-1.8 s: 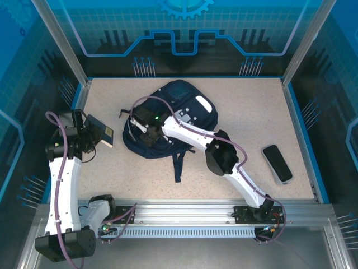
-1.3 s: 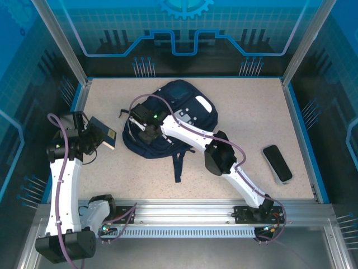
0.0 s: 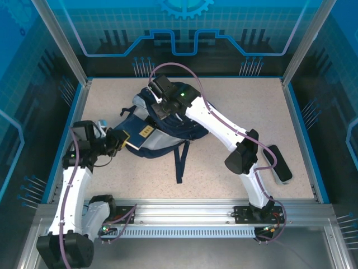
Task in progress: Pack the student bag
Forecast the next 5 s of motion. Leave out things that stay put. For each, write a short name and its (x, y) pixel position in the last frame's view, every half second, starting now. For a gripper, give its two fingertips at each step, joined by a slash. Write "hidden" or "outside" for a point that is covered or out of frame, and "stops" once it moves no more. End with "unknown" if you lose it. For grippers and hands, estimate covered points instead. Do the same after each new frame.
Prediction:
navy backpack: (169, 120) (171, 124) (175, 126) (182, 125) (198, 139) (201, 140) (200, 138) (191, 132) (181, 128) stops
blue book with yellow label: (135, 132) (153, 127) (164, 122) (174, 127) hidden hidden hidden hidden hidden hidden hidden
robot's left gripper: (128, 137)/(129, 136) (152, 130)/(153, 128) (166, 127)/(169, 122) (153, 128)/(162, 117) (130, 134)/(145, 123) (156, 125)/(169, 120) (178, 131)/(186, 128) (171, 143)/(178, 140) (177, 146)/(185, 142) (151, 148)/(158, 142) (151, 151)/(157, 144)
robot's right gripper: (161, 109)/(161, 109) (165, 108)/(165, 108) (172, 106)/(172, 106) (182, 104)/(182, 104) (198, 140)/(199, 139) (220, 139)/(234, 143) (219, 141)/(231, 148) (200, 117)/(210, 120) (194, 102)/(205, 104) (194, 133)/(207, 134) (183, 155)/(196, 157)

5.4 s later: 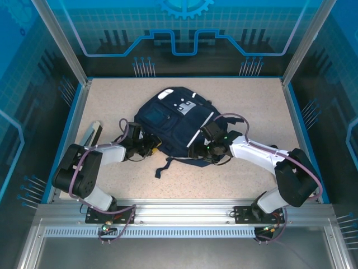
navy backpack: (182, 127) (188, 121) (191, 120) (192, 120) (192, 120) (192, 119) (192, 119) (191, 119) (190, 119) (186, 119) (182, 119)
robot's left gripper: (158, 147)/(160, 143) (170, 141)/(170, 141) (174, 139)/(174, 138) (174, 138)/(175, 138) (175, 137)/(175, 136) (176, 135)/(176, 135) (176, 135)/(176, 134) (173, 135)/(173, 135) (171, 136)/(171, 135) (170, 136)/(171, 136) (163, 137)/(163, 136)
robot's right gripper: (192, 156)/(204, 159) (199, 148)/(212, 150) (187, 156)/(194, 156) (188, 148)/(194, 148) (194, 145)/(195, 144) (192, 143)/(197, 142) (199, 141)/(199, 141) (217, 150)/(219, 150) (209, 155)/(217, 153) (214, 150)/(216, 150) (218, 150)/(219, 150)

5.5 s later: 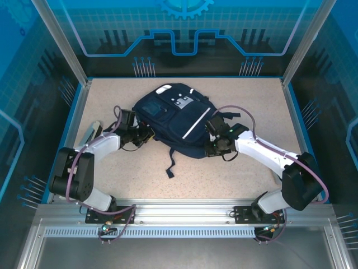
navy backpack: (178, 119) (175, 119) (174, 119) (173, 119) (172, 121) stops
robot's left gripper: (153, 135)/(153, 134) (143, 137)/(149, 129) (154, 152)/(160, 142) (157, 152)/(163, 142) (166, 154)/(171, 146) (168, 153)/(169, 152) (168, 153)/(168, 153) (163, 152)/(164, 152) (147, 144)/(149, 142) (138, 142)/(144, 133) (146, 153)/(150, 145)
robot's right gripper: (209, 152)/(212, 151) (199, 153)/(207, 150) (199, 157)/(204, 154) (201, 154)/(201, 154) (186, 158)/(186, 158) (190, 158)/(191, 157) (191, 156)/(191, 156) (212, 149)/(212, 149) (182, 160)/(183, 160) (163, 156)/(163, 156) (163, 159)/(163, 159)

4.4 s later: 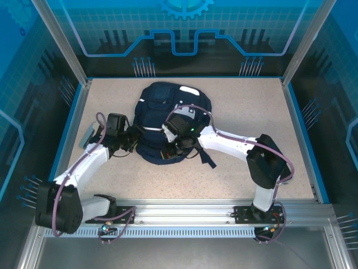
navy backpack: (171, 122) (171, 122) (171, 122) (171, 122) (171, 122) (171, 122) (172, 123) (182, 130) (185, 131) (188, 132) (188, 132)
robot's left gripper: (137, 142)/(144, 132) (145, 152)/(149, 143) (148, 154)/(152, 148) (150, 152)/(151, 151) (149, 150)/(149, 150) (146, 149)/(146, 149) (147, 152)/(147, 151) (143, 156)/(151, 148) (158, 142)/(170, 138) (176, 131)/(185, 129) (173, 132)/(181, 131)
robot's right gripper: (165, 156)/(165, 156) (163, 157)/(163, 157) (162, 161)/(162, 161) (174, 161)/(174, 161) (197, 153)/(197, 153) (206, 141)/(206, 141) (208, 140)/(208, 140) (221, 144)/(221, 144) (222, 131)/(231, 133) (216, 123)/(221, 124) (215, 124)/(221, 125)

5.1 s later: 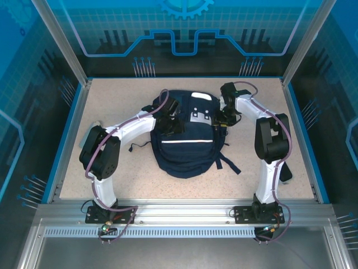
navy backpack: (188, 132) (188, 132) (188, 132) (188, 132) (188, 132) (188, 132) (188, 132) (188, 132) (188, 132) (186, 132) (180, 130)
robot's left gripper: (173, 132)/(181, 131) (173, 133)/(181, 131) (173, 133)/(181, 131) (173, 133)/(181, 131) (173, 132)/(181, 131) (185, 118)/(193, 115) (196, 116)/(203, 114) (196, 116)/(203, 114) (196, 116)/(203, 114) (195, 116)/(201, 114) (183, 113)/(189, 112)
robot's right gripper: (214, 125)/(221, 125) (215, 127)/(221, 127) (218, 125)/(223, 125) (218, 125)/(222, 125) (216, 123)/(221, 125) (218, 124)/(220, 124) (221, 127)/(221, 127) (221, 137)/(221, 137) (216, 128)/(226, 128) (208, 132)/(218, 132) (199, 139)/(205, 137)

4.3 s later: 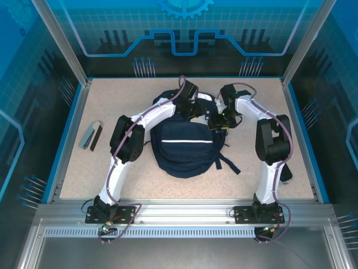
navy backpack: (188, 132) (183, 131) (177, 129) (172, 127) (172, 127) (171, 127) (171, 126) (172, 126) (176, 126) (179, 125) (182, 124)
robot's left gripper: (196, 116)/(203, 114) (189, 116)/(195, 114) (181, 113)/(187, 111) (181, 112)/(187, 111) (181, 112)/(187, 111) (182, 114)/(186, 112) (183, 116)/(187, 114) (183, 115)/(189, 112) (177, 120)/(183, 119) (188, 128)/(190, 127) (188, 130)/(191, 129)
robot's right gripper: (211, 129)/(221, 128) (200, 136)/(208, 135) (201, 138)/(207, 135) (198, 135)/(202, 133) (198, 136)/(201, 135) (200, 140)/(200, 140) (188, 153)/(189, 153) (188, 153)/(188, 153) (203, 142)/(203, 142) (203, 144)/(203, 144) (197, 152)/(197, 152)

